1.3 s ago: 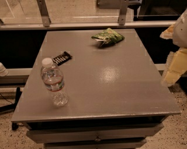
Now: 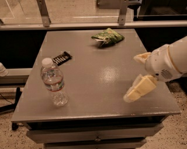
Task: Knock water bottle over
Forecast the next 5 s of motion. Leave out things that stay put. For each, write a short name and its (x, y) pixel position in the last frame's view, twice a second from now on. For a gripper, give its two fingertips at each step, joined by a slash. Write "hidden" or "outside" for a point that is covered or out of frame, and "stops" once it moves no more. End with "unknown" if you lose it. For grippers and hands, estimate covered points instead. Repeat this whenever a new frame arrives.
clear plastic water bottle: (54, 83) (54, 83) (54, 83) (54, 83) (51, 84) (58, 81) (71, 71) (88, 57) (96, 61) (99, 74) (104, 77)
robot gripper with yellow fingers: (126, 100)/(134, 58) (98, 102)/(110, 60) (70, 104)/(86, 61) (47, 100)/(66, 63) (34, 93)/(51, 70) (44, 87)/(57, 69) (60, 77)/(69, 59) (80, 66)/(84, 45) (90, 71)/(90, 51) (94, 85)/(92, 66) (101, 88)/(99, 72)

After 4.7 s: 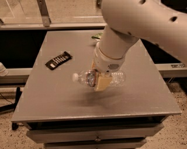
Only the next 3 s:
clear plastic water bottle: (100, 78) (106, 76) (110, 77) (112, 79) (114, 83) (114, 82) (113, 79)
robot gripper with yellow fingers: (96, 90)/(92, 72) (104, 88)/(102, 72) (107, 89)/(106, 69) (108, 93)/(107, 64) (109, 97)/(108, 61) (112, 94)/(112, 56) (119, 88)/(121, 52)

